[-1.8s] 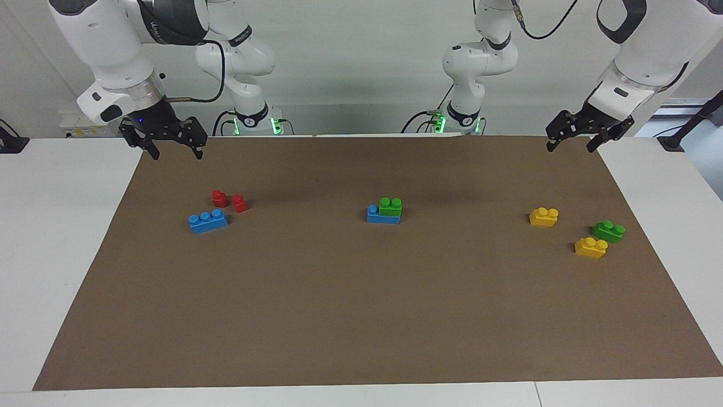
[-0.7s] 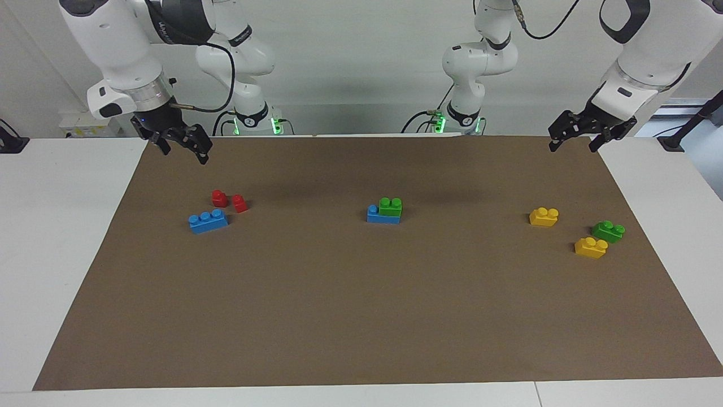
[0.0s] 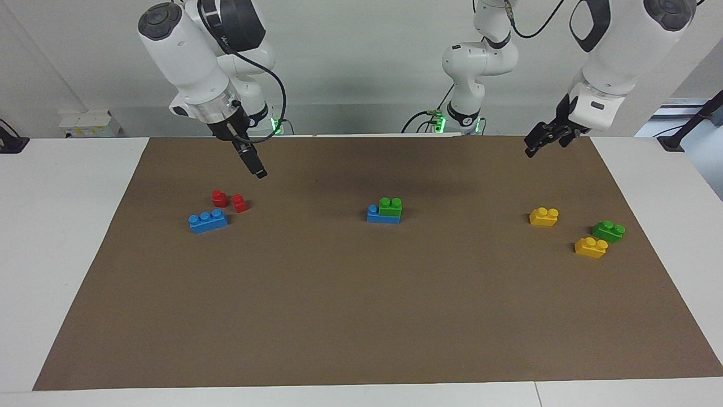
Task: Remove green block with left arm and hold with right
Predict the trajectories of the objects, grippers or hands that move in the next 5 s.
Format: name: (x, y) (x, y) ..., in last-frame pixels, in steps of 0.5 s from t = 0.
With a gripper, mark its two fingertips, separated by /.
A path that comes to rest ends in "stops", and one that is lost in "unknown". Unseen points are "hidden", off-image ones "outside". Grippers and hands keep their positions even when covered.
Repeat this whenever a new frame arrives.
robot's left gripper: (531, 154)/(562, 144) (492, 168)/(511, 148) (459, 172)/(464, 148) (432, 187)/(429, 162) (416, 209)/(410, 184) (406, 215)/(398, 191) (401, 214)/(392, 191) (396, 216)/(388, 193) (396, 216)/(388, 194) (394, 213)/(391, 204) (399, 211)/(395, 201)
robot's right gripper: (252, 152)/(264, 175) (293, 167)/(298, 194) (331, 184)/(334, 210) (350, 189)/(352, 213) (360, 194)/(361, 217) (368, 199)/(369, 222) (369, 201)/(370, 224) (371, 210)/(371, 220) stops

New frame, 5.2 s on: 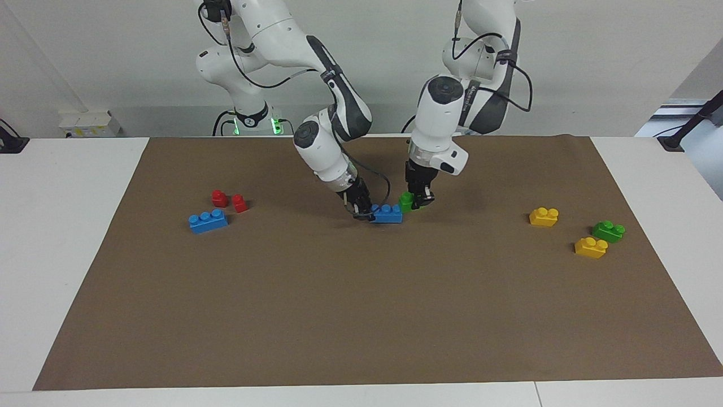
green block: (410, 201) (456, 202) (522, 212) (545, 225) (553, 239) (552, 254) stops
long blue block: (385, 214) (382, 213) (302, 219) (258, 229) (239, 242) (239, 247) stops
robot's left gripper: (414, 209)/(410, 200) (465, 211)/(460, 201) (529, 220)/(526, 210) (556, 232)/(555, 222) (557, 246)/(557, 237) (556, 262)/(556, 253) (554, 267)/(555, 257) (551, 270)/(556, 253) (559, 270)/(566, 246) (565, 222)/(584, 204) (555, 179)/(588, 172)
robot's right gripper: (373, 211)/(373, 220) (369, 211)/(369, 220) (288, 219)/(288, 229) (234, 223)/(234, 233) (226, 242)/(225, 252) (227, 241)/(227, 256) (219, 218)/(220, 245) (188, 176)/(199, 199) (164, 152)/(199, 158) (152, 150)/(194, 149) (150, 154)/(192, 153)

